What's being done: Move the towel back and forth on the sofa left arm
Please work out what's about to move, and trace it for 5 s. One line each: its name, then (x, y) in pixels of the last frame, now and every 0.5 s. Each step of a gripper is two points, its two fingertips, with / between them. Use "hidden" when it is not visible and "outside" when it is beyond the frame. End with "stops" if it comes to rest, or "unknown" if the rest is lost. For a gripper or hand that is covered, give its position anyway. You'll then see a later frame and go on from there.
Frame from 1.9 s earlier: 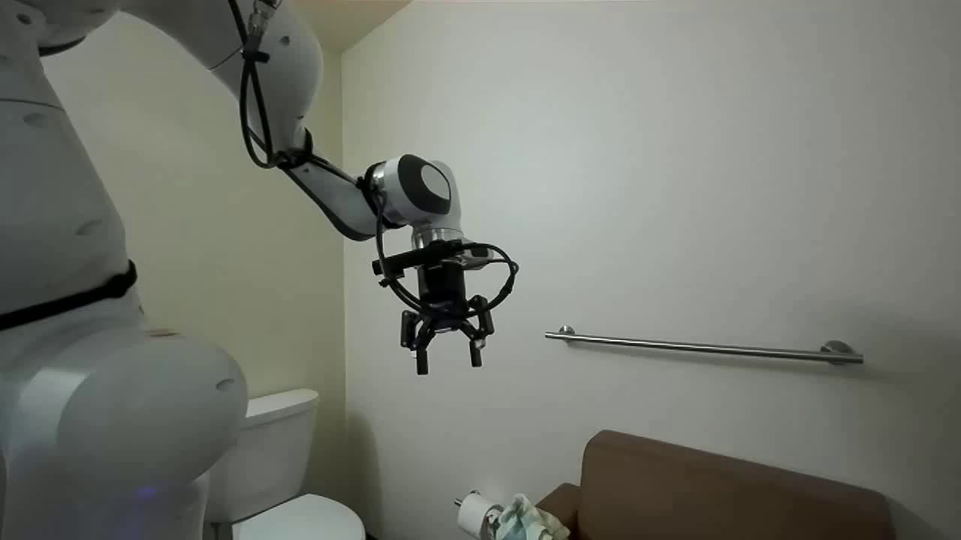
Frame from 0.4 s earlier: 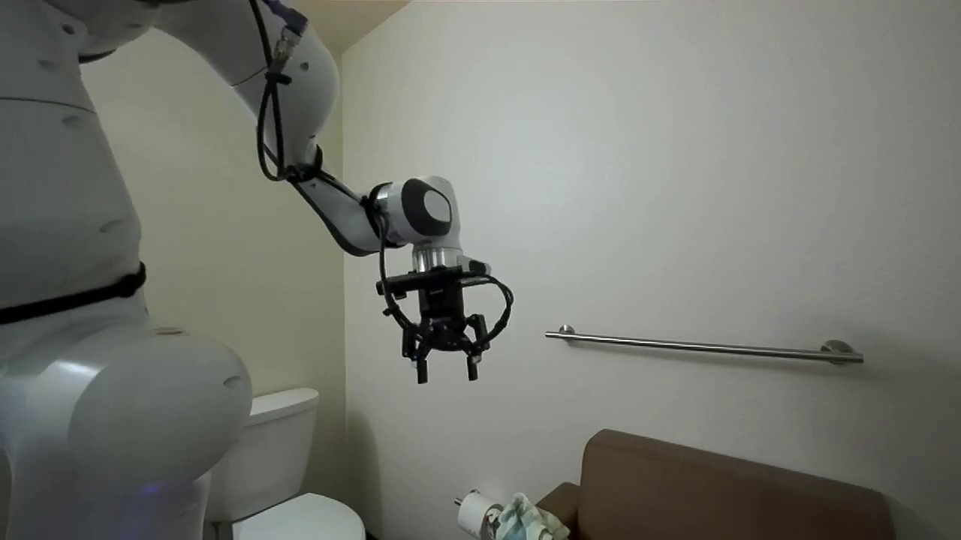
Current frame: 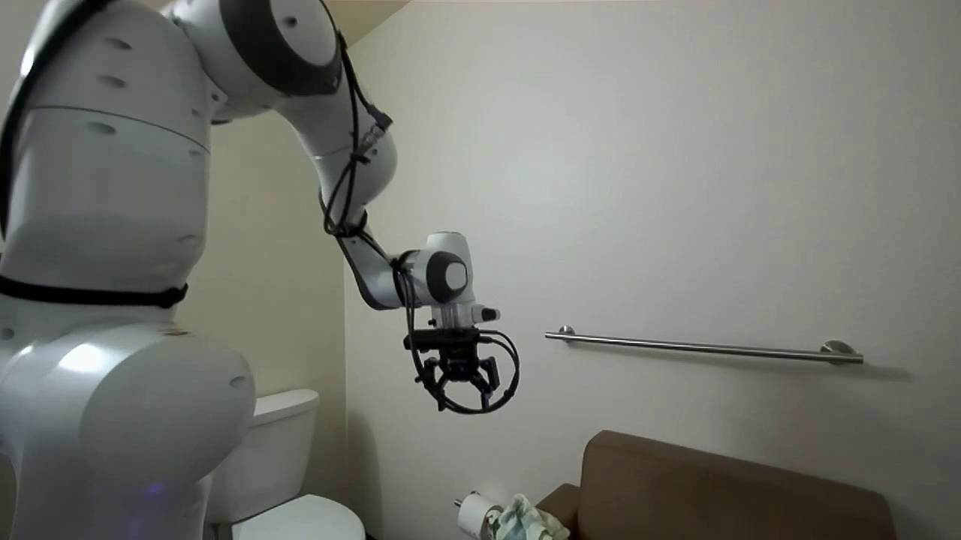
green and white towel: (529, 525) (529, 525) (529, 525) (529, 525) (529, 525) (529, 525) (529, 525) (528, 526) (524, 527) (503, 531) (482, 536)
gripper: (484, 411)/(444, 409) (499, 428)/(462, 425) (503, 424)/(467, 421) (529, 453)/(494, 445) (534, 493)/(500, 482) (531, 518)/(496, 510) (534, 531)/(500, 526) (520, 530)/(502, 527) (513, 529)/(505, 528) (505, 532)/(498, 530) (485, 538)/(478, 536)

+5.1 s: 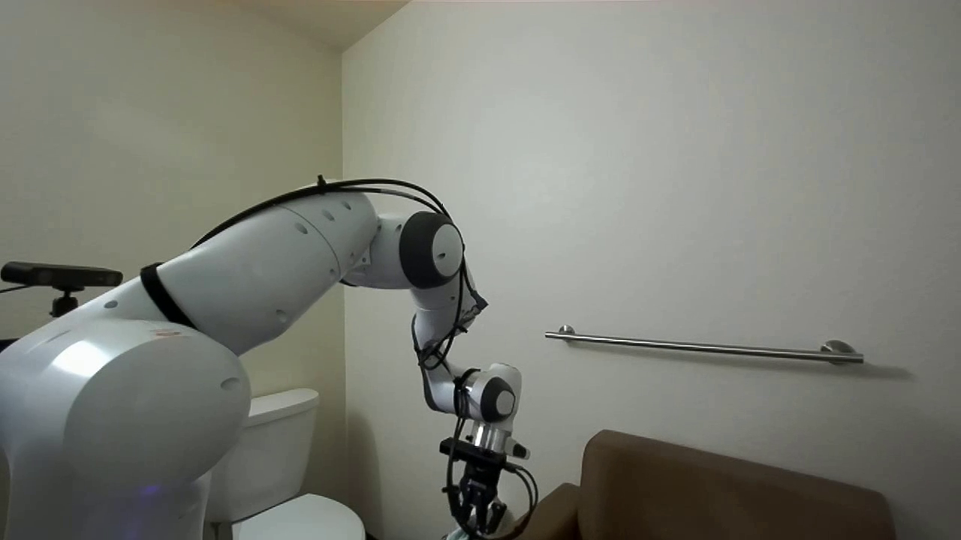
green and white towel: (470, 538) hidden hidden hidden (497, 535) (524, 527) (536, 522) (499, 532) (489, 538) hidden hidden
gripper: outside outside outside outside (501, 531)/(495, 529) (515, 520)/(509, 518) (521, 506)/(515, 504) (484, 535)/(478, 531) outside outside outside

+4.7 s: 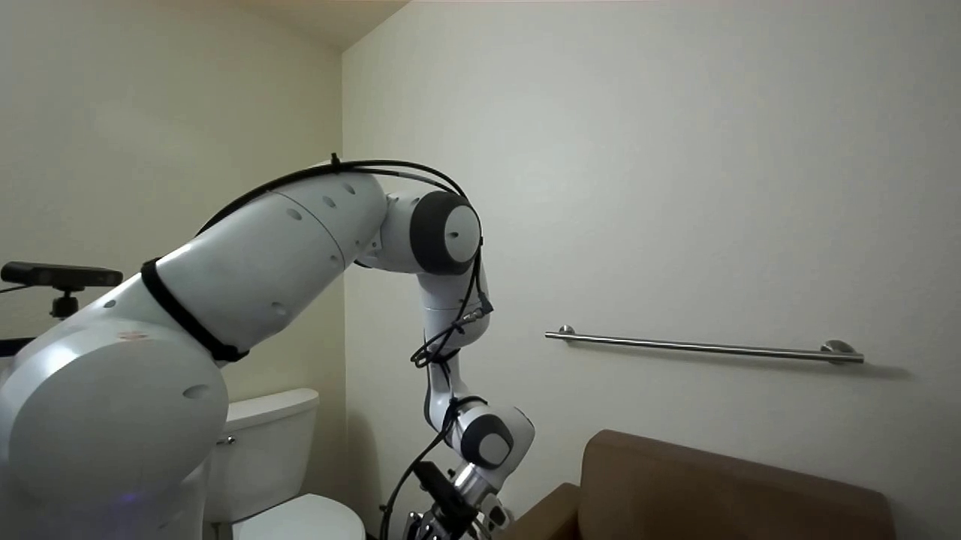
green and white towel: hidden hidden (490, 538) (511, 533) (521, 530) (510, 533) (499, 536) hidden hidden hidden hidden
gripper: outside outside outside (506, 531)/(500, 528) (520, 518)/(514, 516) (516, 521)/(510, 518) outside/(484, 538) outside outside outside outside

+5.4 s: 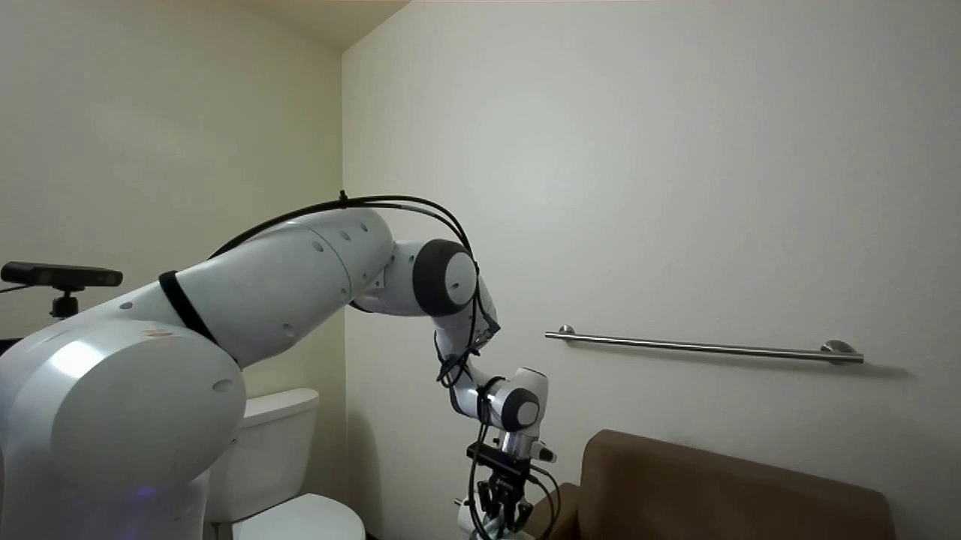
green and white towel: (503, 536) (529, 526) (522, 528) (504, 533) hidden hidden hidden hidden hidden (506, 535) (507, 533)
gripper: outside/(491, 538) (517, 514)/(511, 511) (510, 517)/(504, 514) outside/(479, 536) outside outside outside outside outside (513, 526)/(507, 523) (521, 507)/(515, 504)

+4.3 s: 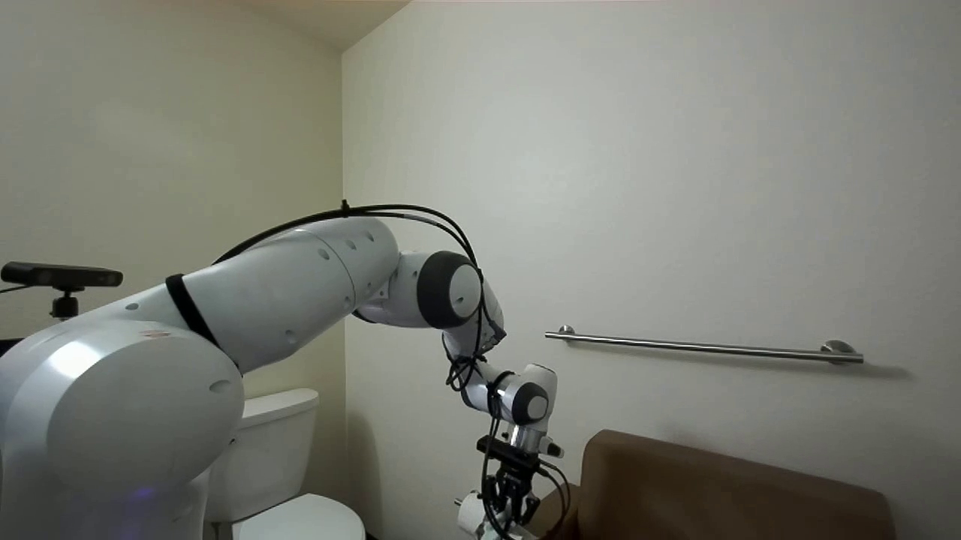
green and white towel: (506, 536) (507, 533) (508, 531) (509, 530) hidden hidden hidden hidden (480, 537) (488, 536) (497, 535)
gripper: (503, 537)/(497, 533) (521, 512)/(515, 509) (517, 499)/(510, 496) (491, 528)/(485, 524) outside outside outside outside outside (500, 525)/(494, 520) (504, 522)/(497, 518)

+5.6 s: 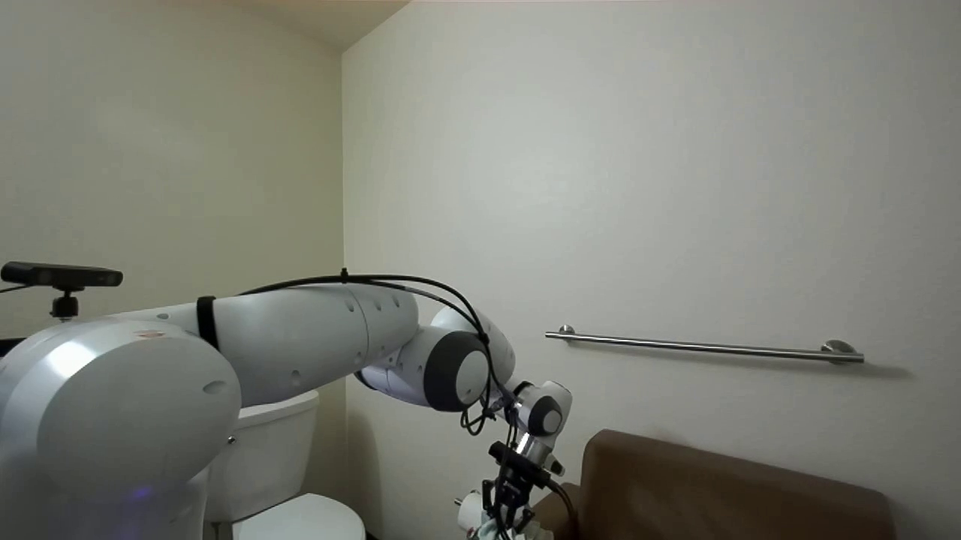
green and white towel: (509, 534) (487, 537) hidden hidden hidden hidden (507, 531) (515, 529) (516, 529) (486, 536) hidden
gripper: outside/(487, 538) outside outside outside outside outside (499, 522)/(493, 519) (514, 515)/(508, 513) (501, 528)/(494, 525) outside outside

